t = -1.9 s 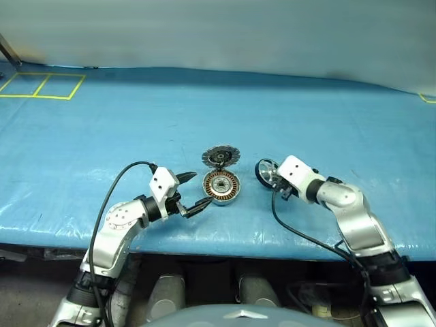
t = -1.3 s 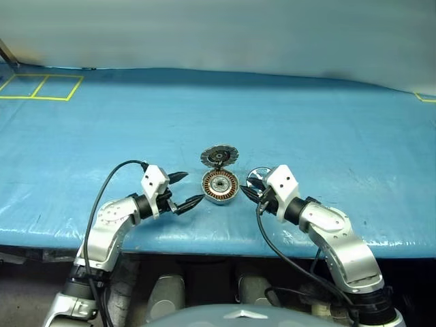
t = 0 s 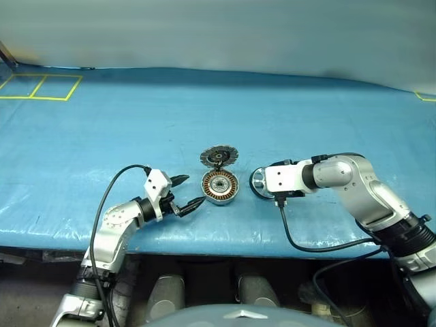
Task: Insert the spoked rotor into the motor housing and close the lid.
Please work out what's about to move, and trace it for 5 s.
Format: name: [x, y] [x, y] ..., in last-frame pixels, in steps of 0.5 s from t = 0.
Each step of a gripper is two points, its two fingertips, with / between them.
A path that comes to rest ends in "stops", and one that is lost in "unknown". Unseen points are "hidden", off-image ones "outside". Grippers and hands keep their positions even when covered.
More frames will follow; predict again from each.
spoked rotor: [264, 183] [265, 183] [266, 183] [262, 182] [246, 180] [231, 178] [226, 179] [222, 182] [219, 184] stops
left gripper: [206, 198]/[190, 176] [208, 198]/[192, 176] [210, 198]/[193, 176] [209, 200]/[193, 178] [207, 204]/[192, 181] [204, 208]/[190, 183] [205, 207]/[191, 182] [208, 204]/[193, 180] [210, 202]/[195, 179] [207, 206]/[192, 184] [204, 210]/[189, 187]
right gripper: [263, 190]/[265, 173] [263, 190]/[264, 174] [262, 189]/[264, 176] [258, 189]/[260, 176] [245, 188]/[247, 174] [231, 188]/[235, 171] [227, 190]/[230, 170] [224, 193]/[227, 168] [218, 192]/[219, 168] [213, 179]/[216, 174] [213, 181]/[215, 178]

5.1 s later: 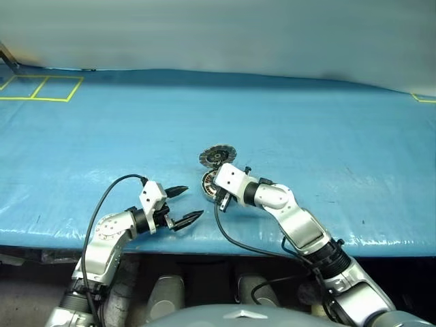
round metal lid: [218, 156] [218, 156] [217, 156] [218, 156] [222, 157] [224, 178] [225, 181] stops
left gripper: [204, 211]/[189, 187] [196, 190]/[181, 172] [188, 161]/[173, 150] [211, 140]/[208, 137] [234, 142]/[232, 138] [246, 174]/[242, 170] [246, 181]/[243, 177] [222, 181]/[220, 177] [201, 195]/[199, 192] stops
right gripper: [213, 183]/[215, 179] [219, 186]/[222, 183] [226, 192]/[228, 190] [220, 206]/[222, 203] [238, 198]/[240, 196] [249, 202]/[252, 200] [247, 195]/[250, 193] [236, 186]/[245, 179] [217, 189]/[231, 171] [212, 188]/[230, 167] [211, 190]/[229, 169]

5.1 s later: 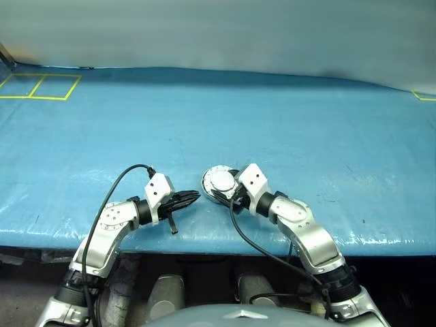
round motor housing: [220, 186] [220, 185] [221, 184] [221, 182] [222, 187] [222, 193] stops
round metal lid: [221, 182] [220, 181] [221, 180] [221, 178] [222, 184] [222, 190] stops
left gripper: [201, 195]/[198, 191] [193, 192]/[190, 189] [192, 189]/[189, 187] [196, 188]/[194, 185] [197, 183]/[195, 181] [205, 181]/[202, 179] [218, 182]/[216, 180] [228, 181]/[225, 178] [226, 184]/[224, 181] [222, 185]/[219, 182] [222, 183]/[219, 180]
right gripper: [211, 190]/[228, 170] [210, 187]/[226, 171] [211, 185]/[227, 170] [211, 184]/[226, 168] [213, 189]/[228, 172] [214, 197]/[228, 178] stops

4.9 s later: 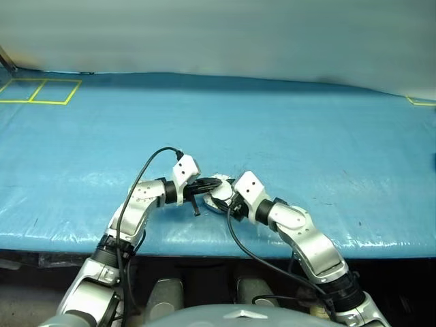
round motor housing: [223, 195] [223, 195] [223, 195] [222, 195] [221, 195] [220, 195] [218, 192] [216, 190] [213, 187] [216, 184] [221, 171]
round metal lid: [223, 192] [223, 192] [223, 192] [222, 192] [221, 191] [220, 191] [218, 188] [216, 187] [213, 184] [216, 179] [220, 166]
left gripper: [222, 182]/[219, 179] [221, 188]/[218, 185] [222, 187]/[220, 183] [221, 185]/[218, 182] [219, 184]/[216, 181] [214, 182]/[212, 180] [212, 180]/[209, 178] [211, 179]/[209, 177] [212, 171]/[209, 169] [199, 162]/[197, 161] [188, 155]/[185, 156]
right gripper: [212, 198]/[227, 180] [211, 198]/[226, 180] [210, 203]/[228, 180] [218, 204]/[232, 189] [232, 204]/[239, 203] [223, 200]/[229, 208] [222, 193]/[227, 204] [224, 193]/[227, 202] [223, 187]/[226, 197] [227, 181]/[229, 191] [234, 168]/[236, 180]

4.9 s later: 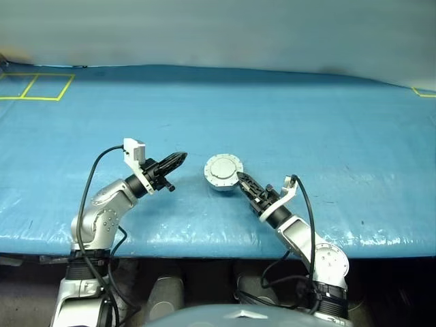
round motor housing: [224, 174] [209, 157] [203, 161] [202, 163] [201, 165] [200, 162] [202, 163] [201, 169] [202, 170] [172, 155] [158, 151]
round metal lid: [223, 170] [208, 153] [202, 158] [202, 160] [201, 163] [199, 160] [202, 161] [201, 166] [202, 168] [172, 152] [157, 147]
left gripper: [187, 153]/[185, 153] [189, 164]/[185, 170] [203, 158]/[191, 164] [209, 153]/[203, 166] [207, 153]/[202, 167] [205, 149]/[200, 163] [205, 150]/[201, 164] [204, 157]/[200, 169] [206, 160]/[202, 172] [176, 144]/[173, 157] [157, 136]/[153, 149]
right gripper: [236, 172]/[238, 183] [224, 155]/[227, 168] [219, 159]/[222, 171] [218, 160]/[221, 173] [216, 162]/[220, 174] [216, 159]/[219, 171] [218, 158]/[221, 171] [217, 161]/[221, 174] [217, 161]/[222, 173] [217, 157]/[222, 170] [223, 157]/[230, 169]

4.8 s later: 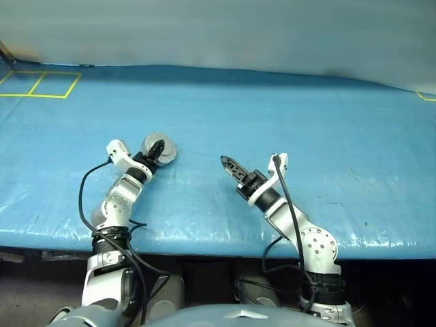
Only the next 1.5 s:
round motor housing: [159, 151] [155, 151] [151, 152] [149, 152]
round metal lid: [159, 147] [154, 147] [150, 147] [149, 147]
left gripper: [163, 140]/[161, 153] [148, 131]/[140, 143] [132, 122]/[118, 134] [145, 110]/[126, 114]
right gripper: [221, 156]/[226, 170] [227, 159]/[236, 168] [233, 162]/[246, 167] [241, 162]/[258, 163]

